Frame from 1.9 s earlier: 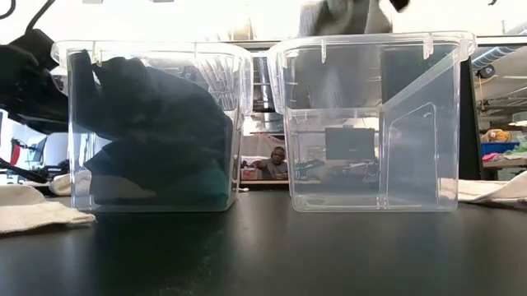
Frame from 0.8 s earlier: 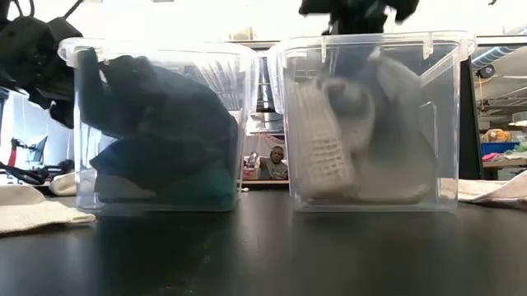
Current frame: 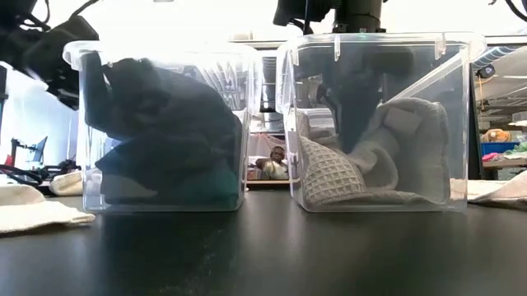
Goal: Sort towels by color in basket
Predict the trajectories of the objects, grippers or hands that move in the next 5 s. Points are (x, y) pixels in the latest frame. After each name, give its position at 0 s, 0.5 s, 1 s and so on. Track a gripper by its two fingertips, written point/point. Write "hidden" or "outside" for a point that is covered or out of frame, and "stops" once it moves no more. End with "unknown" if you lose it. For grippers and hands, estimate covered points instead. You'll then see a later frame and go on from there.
white towel with red stripes: (496, 191) (496, 191) (496, 191) (496, 191) (496, 191) (496, 191) (500, 171) (499, 103) (391, 25) (367, 35) (332, 57)
right gripper: (344, 153)/(352, 153) (346, 140)/(353, 140) (370, 76)/(378, 76) (385, 38)/(393, 38) outside outside outside outside outside outside outside

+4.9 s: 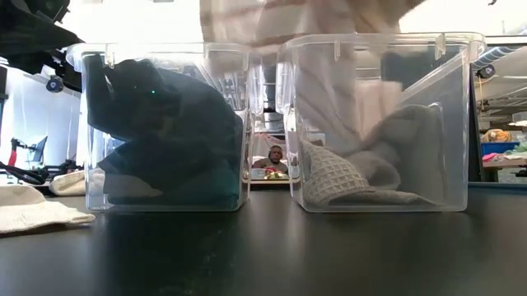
gray waffle towel: (375, 158) (375, 160) (377, 167) (378, 171) (378, 171) (379, 172) (373, 173) (367, 173) stops
white towel with red stripes: (325, 51) (358, 82) (374, 117) (383, 138) (382, 137) (385, 140) (377, 138) (371, 136) (373, 137) stops
clear plastic bin: (380, 123) (380, 123) (381, 122) (382, 122) (382, 122) (383, 120) (376, 121) (370, 122) stops
right gripper: outside outside outside (354, 120)/(364, 120) (380, 90)/(390, 90) (367, 117)/(377, 117) (340, 100)/(352, 99) (328, 96)/(339, 96) (333, 125)/(343, 125) (324, 102)/(334, 102) (324, 124)/(334, 124)

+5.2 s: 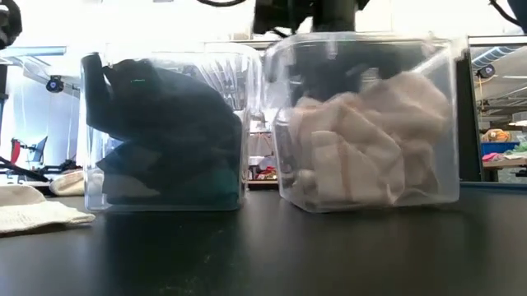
white towel with red stripes: (371, 141) (361, 136) (369, 143) stops
white woven towel: (30, 210) (30, 210) (30, 210) (30, 210) (30, 206) (38, 137) (73, 71) (136, 136) (168, 118) (201, 100) (218, 87)
clear plastic bin with dark towels: (166, 127) (152, 127) stops
clear plastic bin: (366, 121) (352, 113) (363, 116) (369, 118) stops
right gripper: (325, 140)/(335, 140) (321, 141)/(331, 141) (346, 144)/(356, 144) (332, 114)/(342, 114) (330, 73)/(340, 72) (331, 41)/(340, 41) outside outside outside outside outside

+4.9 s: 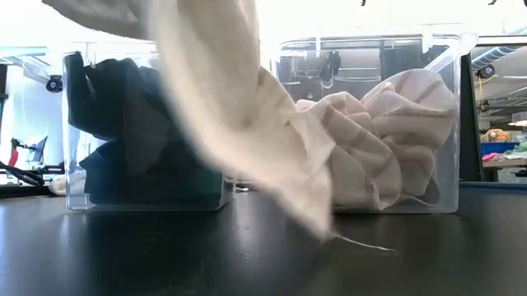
white towel with red stripes: (370, 141) (370, 141) (370, 141) (370, 141) (370, 141) (370, 141) (370, 142) (370, 143) (370, 145) (370, 151) (372, 154)
white woven towel: (226, 86) (185, 89) (212, 78) (284, 57) (356, 35) (351, 33) (339, 44) (364, 51) (371, 54) (367, 77) (367, 90)
right gripper: outside outside outside outside outside outside outside outside outside (321, 125)/(331, 125) (341, 105)/(351, 105)

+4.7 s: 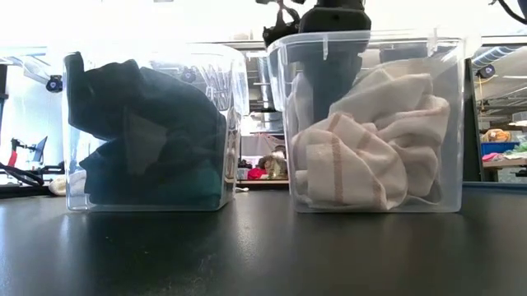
gray waffle towel: (373, 175) (376, 175) (378, 175) (379, 177) (379, 177) (381, 177) (388, 177) (393, 177) stops
white towel with red stripes: (371, 155) (373, 154) (375, 154) (378, 160) (379, 157) (381, 160) (389, 163) (394, 160) stops
white woven towel: (366, 92) (367, 89) (369, 88) (370, 90) (368, 79) (374, 90) (386, 101) (390, 91) stops
clear plastic bin: (374, 121) (377, 119) (380, 118) (380, 115) (380, 115) (383, 115) (390, 114) (394, 113) stops
left gripper: outside outside outside outside outside outside outside (132, 70)/(147, 67) (132, 127)/(157, 125) (132, 166)/(150, 166) (144, 145)/(153, 145)
right gripper: (321, 125)/(331, 125) (355, 92)/(364, 92) (374, 73)/(384, 73) (344, 93)/(357, 93) (336, 53)/(348, 53) (325, 76)/(337, 76) (332, 102)/(344, 103) (337, 51)/(347, 51) (358, 18)/(367, 19) (367, 9)/(375, 12) outside

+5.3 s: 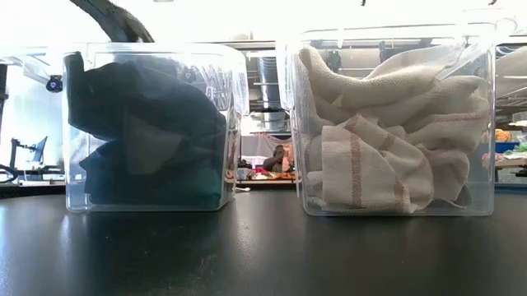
cream towel: hidden (210, 51) (237, 42) (245, 29) (272, 22) (276, 24) (306, 28) (340, 27) (338, 35) (321, 35) (408, 37)
left gripper: (152, 123)/(157, 123) outside outside outside outside (156, 16)/(192, 10) (154, 21)/(190, 14) (153, 21)/(190, 15) (151, 22)/(188, 16) (145, 23)/(183, 16) (145, 24)/(183, 16)

